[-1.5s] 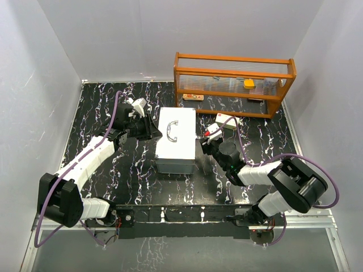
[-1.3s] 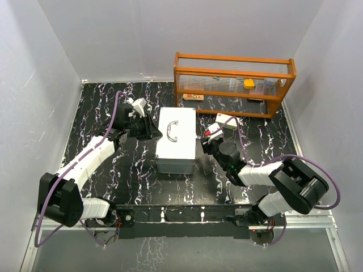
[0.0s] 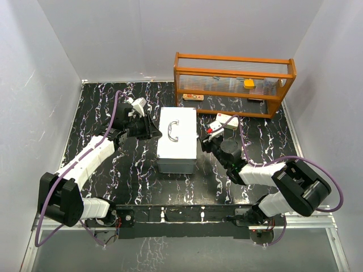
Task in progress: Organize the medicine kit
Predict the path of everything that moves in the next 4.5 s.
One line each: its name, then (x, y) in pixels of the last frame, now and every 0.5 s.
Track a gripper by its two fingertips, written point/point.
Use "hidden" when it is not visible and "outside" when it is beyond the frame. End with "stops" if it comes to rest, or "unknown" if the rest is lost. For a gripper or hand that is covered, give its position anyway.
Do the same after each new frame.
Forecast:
robot's left gripper: (158, 135)/(161, 135) (159, 135)/(161, 135) (159, 135)/(161, 135) (158, 136)/(163, 134) (159, 134)/(163, 133) (160, 133)/(163, 133) (155, 130)/(158, 130) (131, 132)/(148, 129) (106, 133)/(128, 129) (84, 129)/(108, 125)
robot's right gripper: (199, 135)/(206, 131) (198, 133)/(205, 129) (199, 133)/(207, 129) (210, 130)/(216, 130) (202, 136)/(204, 136) (196, 139)/(198, 139) (191, 145)/(194, 145) (206, 141)/(215, 143) (241, 124)/(259, 129) (269, 121)/(294, 129)

